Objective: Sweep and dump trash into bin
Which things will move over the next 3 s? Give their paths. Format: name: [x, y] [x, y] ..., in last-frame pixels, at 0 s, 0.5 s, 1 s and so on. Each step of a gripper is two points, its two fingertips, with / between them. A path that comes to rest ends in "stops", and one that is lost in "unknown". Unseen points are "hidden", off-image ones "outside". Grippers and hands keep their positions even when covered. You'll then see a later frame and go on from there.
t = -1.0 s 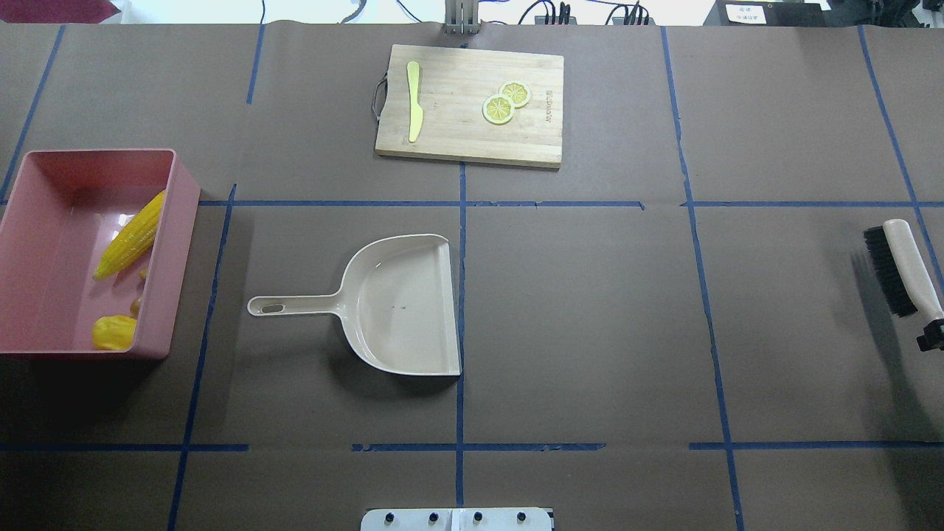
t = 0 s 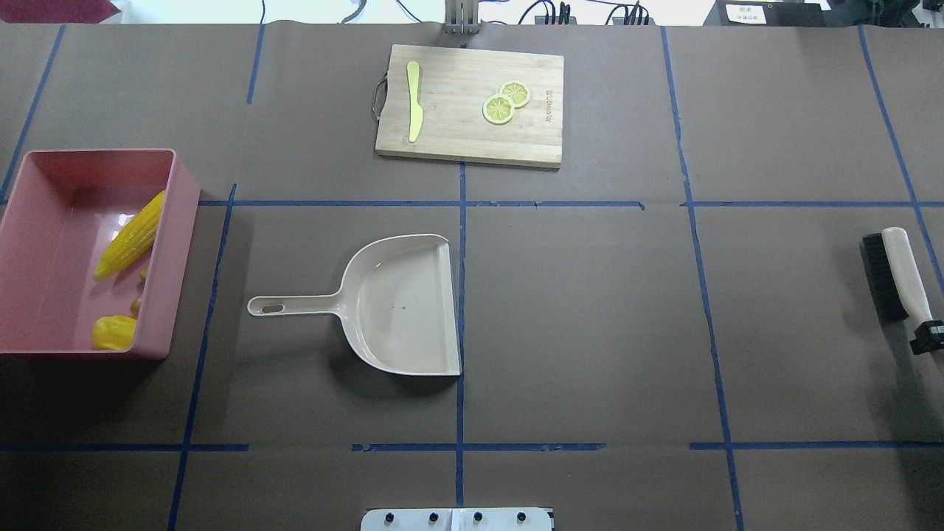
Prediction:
robot's right gripper: [911, 349]/[928, 349] [893, 342]/[935, 340] [941, 309]/outside outside outside outside outside

